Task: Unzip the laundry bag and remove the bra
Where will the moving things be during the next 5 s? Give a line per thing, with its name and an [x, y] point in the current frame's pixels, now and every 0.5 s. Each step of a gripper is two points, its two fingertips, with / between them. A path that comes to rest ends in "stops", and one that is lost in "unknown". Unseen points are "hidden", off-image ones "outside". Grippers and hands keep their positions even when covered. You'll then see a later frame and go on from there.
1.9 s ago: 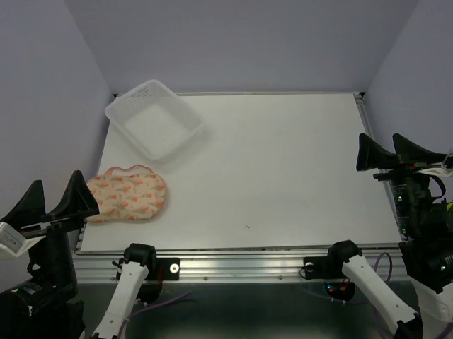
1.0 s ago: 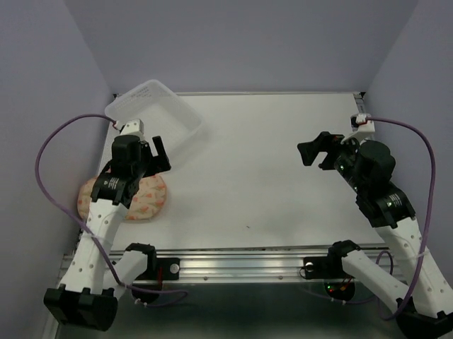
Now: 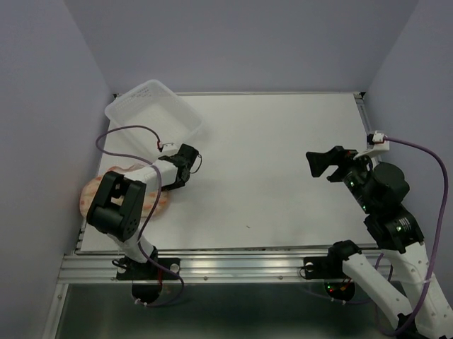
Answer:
peach patterned laundry bag: [125, 194] [185, 190] [254, 177] [262, 172] [263, 171] [263, 171] [263, 171] [260, 169] [259, 164] stops
robot's left gripper: [161, 188]/[171, 185] [211, 190]/[211, 190] [292, 193]/[295, 194] [262, 155]/[285, 159] [234, 192]/[255, 187] [243, 185]/[259, 174] [244, 189]/[257, 177] [245, 178]/[245, 178] [247, 169]/[247, 169] stops
robot's right gripper: [307, 151]/[330, 151] [312, 152]/[335, 152] [315, 152]/[338, 152] [324, 151]/[348, 153] [318, 152]/[343, 154] [303, 161]/[325, 160] [299, 164]/[321, 163] [280, 186]/[298, 186] [277, 201]/[288, 201] [271, 198]/[282, 198] [269, 193]/[278, 192]

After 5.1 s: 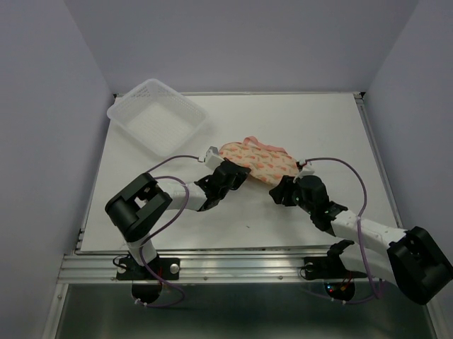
robot's left gripper: [249, 169]/[249, 169] [249, 170]/[249, 170] [249, 170]/[249, 170] [249, 170]/[249, 170] [239, 173]/[239, 173] [232, 177]/[248, 167] [249, 192]/[265, 183] [256, 189]/[256, 189] [244, 178]/[244, 178] [224, 173]/[240, 166] [234, 189]/[251, 181]
robot's right gripper: [269, 191]/[279, 191] [271, 187]/[281, 188] [274, 187]/[278, 188] [278, 187]/[278, 187] [286, 195]/[286, 195] [280, 202]/[280, 202] [272, 201]/[272, 201] [268, 202]/[268, 202] [276, 196]/[276, 196] [275, 202]/[275, 202] [271, 203]/[271, 203]

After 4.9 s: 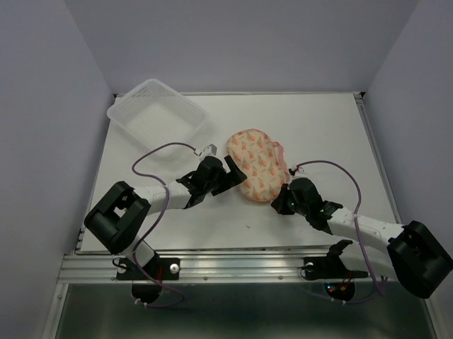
peach patterned laundry bag: [258, 165] [256, 163] [258, 163] [258, 165] [273, 167] [271, 166] [270, 166] [268, 172] [268, 177] [267, 176] [258, 172]
robot's left gripper: [228, 185]/[245, 176] [240, 195]/[254, 187] [245, 188]/[245, 188] [235, 186]/[235, 186] [227, 180]/[244, 172] [244, 194]/[256, 187] [248, 186]/[248, 186] [232, 181]/[232, 181] [226, 184]/[242, 175] [237, 195]/[252, 185] [235, 183]/[235, 183]
robot's right gripper: [272, 203]/[272, 203] [261, 200]/[261, 200] [264, 199]/[264, 199] [273, 198]/[273, 198] [267, 203]/[267, 203] [258, 198]/[258, 198] [260, 196]/[260, 196] [270, 193]/[270, 193] [269, 199]/[269, 199] [264, 198]/[264, 198] [266, 194]/[266, 194]

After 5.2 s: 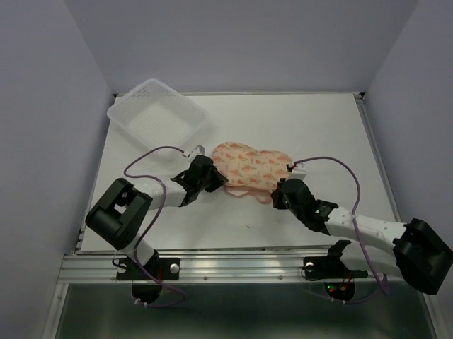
peach patterned laundry bag: [253, 170] [260, 169] [256, 165] [254, 163] [255, 163] [263, 165] [259, 162] [261, 161] [264, 161] [262, 162] [268, 166]
robot's left gripper: [226, 179]/[226, 179] [218, 169]/[236, 161] [238, 187]/[254, 178] [257, 189]/[257, 188] [247, 185]/[247, 185] [235, 175]/[247, 172] [231, 180]/[249, 173] [244, 192]/[260, 184] [252, 186]/[252, 186] [237, 179]/[238, 179] [237, 187]/[254, 180]
robot's right gripper: [273, 194]/[273, 194] [277, 198]/[277, 198] [267, 196]/[267, 196] [264, 196]/[264, 196] [274, 195]/[274, 195] [279, 198]/[279, 198] [269, 200]/[269, 200] [264, 198]/[264, 198] [267, 196]/[267, 196] [275, 193]/[275, 193] [270, 202]/[270, 202]

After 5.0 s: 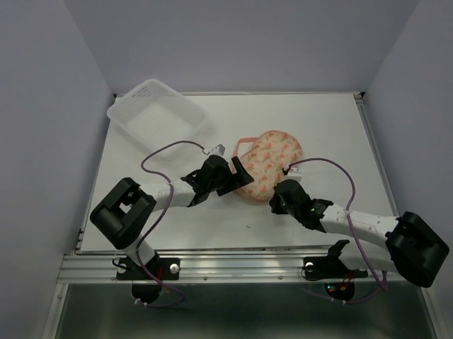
peach patterned laundry bag: [268, 166] [271, 165] [266, 163] [267, 164] [267, 165] [267, 165] [271, 168] [278, 174] [283, 179] [279, 178] [259, 173]
robot's left gripper: [235, 186]/[252, 179] [249, 184]/[249, 184] [249, 190]/[254, 187] [252, 192]/[269, 184] [219, 169]/[238, 162] [161, 154]/[183, 147] [155, 157]/[176, 149] stops
robot's right gripper: [270, 202]/[270, 202] [269, 199]/[269, 199] [273, 194]/[276, 194] [266, 166]/[290, 167] [252, 140]/[278, 140] [233, 154]/[254, 152] [245, 178]/[264, 173] [255, 168]/[268, 165] [262, 177]/[268, 175] [259, 172]/[259, 172] [263, 143]/[263, 143]

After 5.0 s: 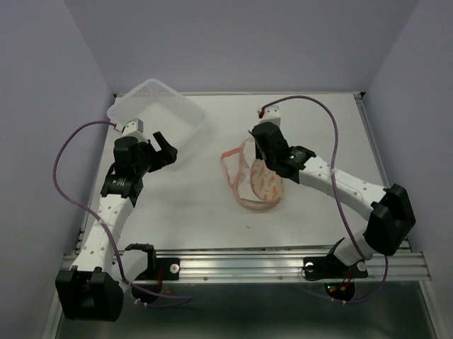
peach patterned laundry bag: [258, 173] [267, 171] [276, 174] stops
robot's left gripper: [155, 157]/[176, 150] [156, 158]/[176, 151] [173, 157]/[193, 151] [231, 152]/[250, 150] [241, 164]/[258, 164] [241, 164]/[256, 163] [242, 165]/[255, 164] [231, 154]/[244, 151] [233, 153]/[246, 151] [234, 155]/[245, 154] [235, 148]/[245, 147]
robot's right gripper: [263, 143]/[263, 143] [309, 159]/[311, 160] [304, 152]/[327, 161] [296, 163]/[318, 169] [292, 167]/[313, 172] [291, 170]/[312, 174] [290, 171]/[311, 175] stops

